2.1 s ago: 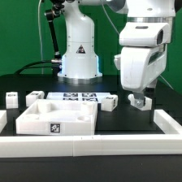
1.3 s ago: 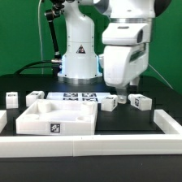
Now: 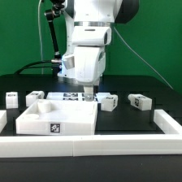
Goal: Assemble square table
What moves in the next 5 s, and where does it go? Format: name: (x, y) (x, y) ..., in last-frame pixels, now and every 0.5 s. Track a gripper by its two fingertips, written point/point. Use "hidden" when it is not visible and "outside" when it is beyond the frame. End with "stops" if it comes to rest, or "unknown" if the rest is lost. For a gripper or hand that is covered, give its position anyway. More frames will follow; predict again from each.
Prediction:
white square tabletop: (58, 117) (58, 117) (58, 117) (58, 117) (57, 117) (56, 118) (58, 118) (69, 120) (76, 120) (102, 121) (119, 123)
gripper: (90, 100)/(94, 93) (86, 102)/(90, 94) (72, 104)/(78, 96) (69, 112)/(75, 103) (70, 114)/(74, 106) (72, 110)/(72, 109) (72, 110)/(72, 109) (76, 111)/(76, 110) (81, 111)/(81, 110) (101, 113)/(100, 112) (117, 115)/(116, 114)

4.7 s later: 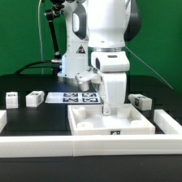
white square tabletop: (109, 122) (125, 124) (129, 125) stops
gripper: (107, 114)/(106, 113) (122, 117)/(121, 116) (126, 117)/(125, 116) (128, 120)/(122, 112) (126, 101)/(122, 95) (126, 97)/(124, 91) (129, 97)/(138, 92) (129, 98)/(146, 93) (133, 97)/(156, 94) (133, 97)/(157, 94) (132, 97)/(155, 94)

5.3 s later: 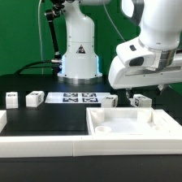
white table leg: (140, 102) (140, 102) (140, 102) (140, 102) (141, 102) (143, 102) (142, 99) (141, 94) (137, 80) (134, 76) (133, 80)
gripper: (133, 97)/(156, 94) (136, 98)/(158, 94) (138, 101)/(159, 97) (137, 105)/(158, 100) (137, 106)/(154, 102) (141, 105)/(150, 103) (140, 97)/(149, 95) (138, 92)/(148, 89) (132, 79)/(142, 77) (131, 77)/(142, 75) (130, 77)/(141, 76)

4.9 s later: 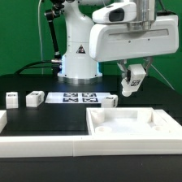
white table leg: (134, 80) (132, 84) (141, 91) (151, 93) (159, 92) (166, 92) (169, 100) (168, 104) (166, 108) (166, 111) (166, 111)
gripper: (130, 78)/(141, 76) (127, 79)/(139, 78) (140, 86)/(152, 85) (147, 87)/(159, 86) (155, 85)/(167, 84) (162, 85)/(175, 84) (165, 92)/(178, 91) (163, 97)/(176, 95) (160, 102)/(172, 100) (162, 105)/(174, 103) (162, 104)/(174, 102)

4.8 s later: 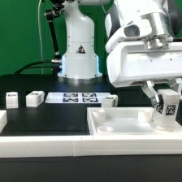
white table leg: (166, 111) (165, 111) (165, 111) (165, 111) (165, 111) (165, 111) (165, 111) (165, 111) (165, 111) (163, 111) (163, 111)
gripper: (162, 104)/(174, 103) (156, 105)/(179, 102) (153, 105)/(180, 102) (152, 95)/(180, 92) (152, 101)/(178, 96) (152, 100)/(178, 92) (152, 101)/(179, 92) (152, 104)/(178, 94) (153, 104)/(179, 94) (161, 101)/(172, 96) (158, 100)/(173, 97)

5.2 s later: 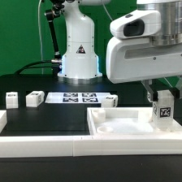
gripper: (158, 100)/(173, 98) (156, 100)/(173, 100) (156, 97)/(171, 100) (156, 96)/(168, 100) (154, 95)/(174, 102) (148, 96)/outside (145, 99)/(180, 98) (147, 101)/(180, 96) (152, 101)/(176, 96) (158, 100)/(172, 97) (155, 98)/(171, 98)

